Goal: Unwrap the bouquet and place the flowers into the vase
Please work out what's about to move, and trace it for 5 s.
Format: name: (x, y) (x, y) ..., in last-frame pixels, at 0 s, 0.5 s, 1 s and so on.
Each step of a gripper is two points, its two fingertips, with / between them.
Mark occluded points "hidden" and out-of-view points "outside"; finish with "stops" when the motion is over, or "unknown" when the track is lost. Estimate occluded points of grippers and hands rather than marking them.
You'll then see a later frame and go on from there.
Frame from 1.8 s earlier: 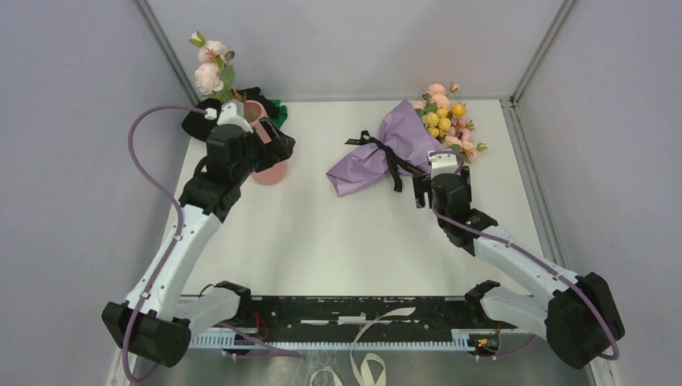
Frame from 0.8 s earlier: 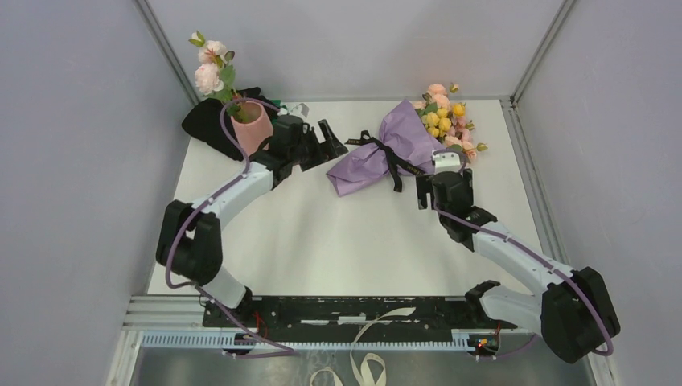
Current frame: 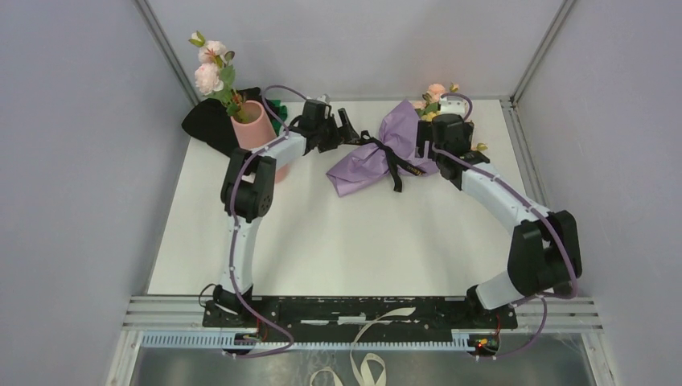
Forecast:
pink and yellow flower bunch: (441, 126) (441, 126) (425, 119) (407, 115) (392, 117) stops
purple wrapping paper: (389, 150) (389, 150) (388, 158) (390, 168) (394, 175) stops
black ribbon: (388, 157) (389, 157) (391, 162) (393, 168) (392, 172) (390, 172) (388, 173) (388, 172) (389, 171) stops
robot's left gripper: (338, 145)/(359, 137) (345, 144)/(365, 137) (363, 166)/(385, 162) (371, 193)/(394, 192) (382, 202)/(407, 202) (359, 174)/(385, 173) (359, 141)/(382, 135) (365, 153)/(387, 148) (368, 152)/(389, 146) (369, 158)/(390, 152) (370, 160)/(390, 153)
robot's right gripper: (425, 145)/(455, 146) (425, 158)/(451, 159) (417, 152)/(443, 153) (405, 148)/(431, 147) (409, 148)/(436, 148) (423, 145)/(445, 149) (409, 154)/(429, 161) (407, 157)/(420, 164) (410, 156)/(415, 159) (414, 155)/(414, 155) (423, 147)/(423, 147)

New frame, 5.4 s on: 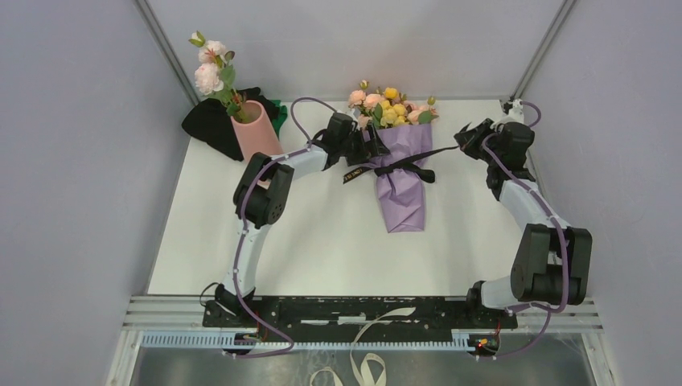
robot's left gripper: (369, 160)/(389, 153) (347, 155)/(372, 156) (333, 165)/(355, 178) (347, 159)/(361, 172) (358, 164)/(366, 174) (365, 172)/(365, 172) (357, 165)/(357, 165) (337, 147)/(337, 147) (325, 118)/(325, 118) (314, 104)/(314, 104) (303, 82)/(303, 82)
robot's right gripper: (455, 135)/(455, 135) (452, 137)/(452, 137) (451, 138)/(451, 138) (452, 140)/(452, 140) (452, 142)/(452, 142) (451, 143)/(451, 143) (452, 143)/(452, 143) (470, 142)/(470, 142) (499, 134)/(499, 134) (515, 136)/(515, 136) (518, 143)/(518, 143)

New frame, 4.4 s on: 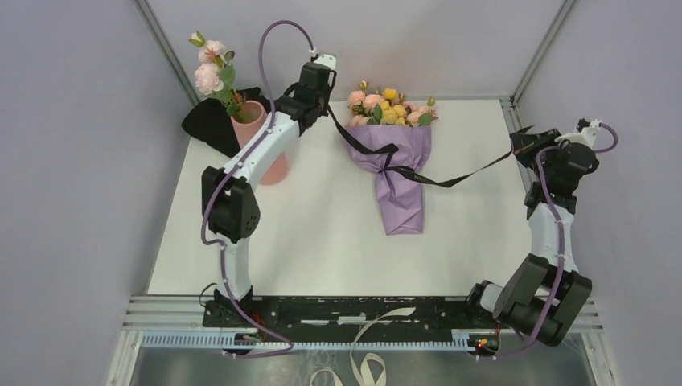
purple wrapping paper: (393, 173) (393, 173) (393, 173) (393, 173) (393, 174) (393, 175) (394, 176) (396, 175) (400, 178) (404, 181) (404, 182)
robot's left gripper: (316, 104)/(316, 104) (304, 87)/(304, 87) (297, 98)/(301, 98) (316, 111)/(346, 118) (344, 134)/(371, 141) (353, 140)/(379, 145) (353, 145)/(377, 149) (356, 147)/(381, 151) (357, 151)/(381, 153) stops
robot's right gripper: (513, 134)/(513, 134) (519, 142)/(519, 142) (517, 146)/(518, 147) (468, 131)/(491, 139) (411, 150)/(432, 149) (394, 164)/(412, 160) (398, 169)/(399, 169) (402, 165)/(402, 165) (404, 164)/(404, 164) (404, 164)/(410, 162) (405, 173)/(413, 171)

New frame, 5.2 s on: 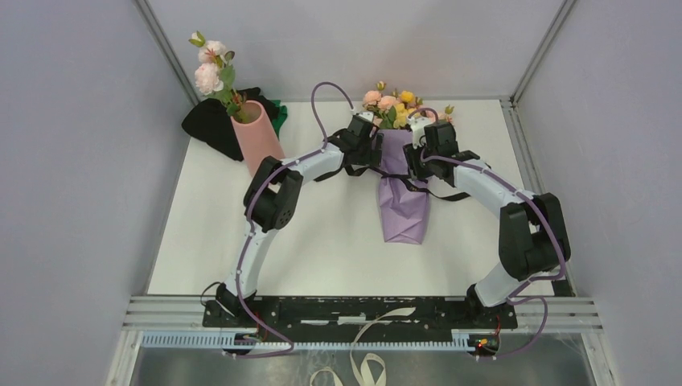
black ribbon: (404, 180) (404, 180) (404, 181) (404, 181) (404, 181) (404, 181) (404, 181) (404, 181) (404, 181) (398, 173) (394, 161)
robot's right gripper: (409, 171)/(420, 167) (413, 169)/(424, 163) (413, 176)/(423, 169) (412, 178)/(426, 168) (421, 181)/(430, 169) (422, 168)/(431, 156) (420, 172)/(428, 160) (419, 185)/(428, 173) (419, 185)/(420, 185) (423, 164)/(423, 164) (427, 135)/(427, 135)

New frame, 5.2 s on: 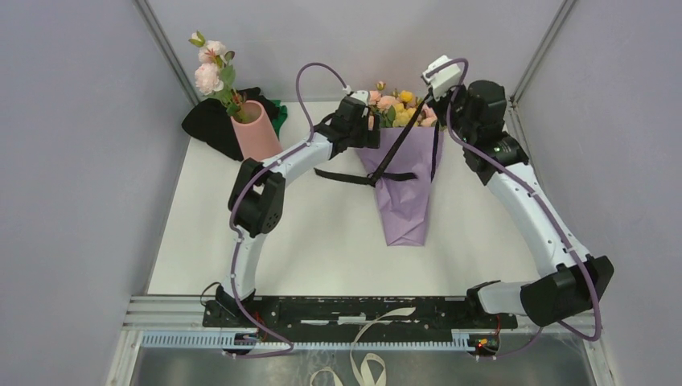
black ribbon: (395, 155) (422, 126) (462, 112) (475, 122) (469, 162) (465, 188) (466, 189) (467, 191) (476, 190) (486, 189) (484, 185)
robot's left gripper: (354, 138)/(379, 141) (352, 143)/(377, 146) (352, 149)/(376, 152) (353, 150)/(377, 153) (353, 152)/(378, 155) (357, 158)/(381, 162) (357, 163)/(381, 167) (356, 161)/(380, 165) stops
robot's right gripper: (437, 92)/(437, 92) (461, 50)/(461, 50) (516, 3)/(516, 3) outside (486, 98)/(486, 98) (465, 165)/(465, 165) (439, 181)/(455, 176) (427, 184)/(443, 180) (442, 180)/(453, 180) (459, 180)/(471, 181) (457, 136)/(472, 137)

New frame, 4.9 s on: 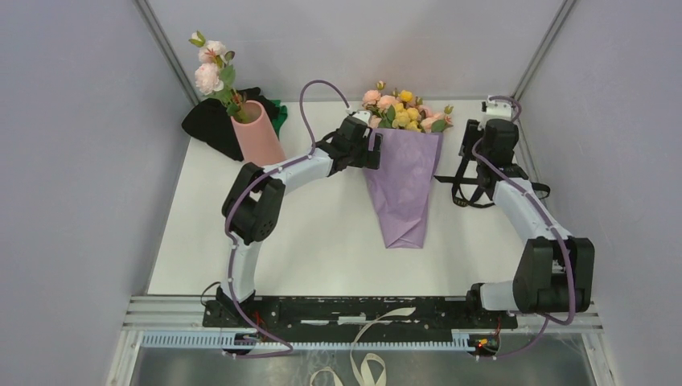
purple wrapping paper: (403, 181) (403, 181) (403, 181) (403, 181) (402, 182) (399, 185) (397, 188) (393, 188) (386, 189) (377, 190) (376, 190)
robot's left gripper: (353, 157)/(378, 161) (345, 149)/(372, 151) (368, 153)/(395, 159) (366, 155)/(394, 161) (365, 155)/(392, 161) (358, 151)/(387, 156) (333, 131)/(366, 132) (321, 130)/(355, 130) (329, 142)/(361, 143) (314, 157)/(344, 156) (313, 171)/(341, 167)
robot's right gripper: (463, 141)/(478, 142) (416, 149)/(430, 147) (419, 162)/(433, 161) (421, 169)/(435, 168) (416, 173)/(426, 172) (415, 166)/(415, 166) (388, 170)/(388, 170) (355, 187)/(363, 182) (368, 176)/(381, 166) (376, 178)/(389, 170) (367, 175)/(381, 165)

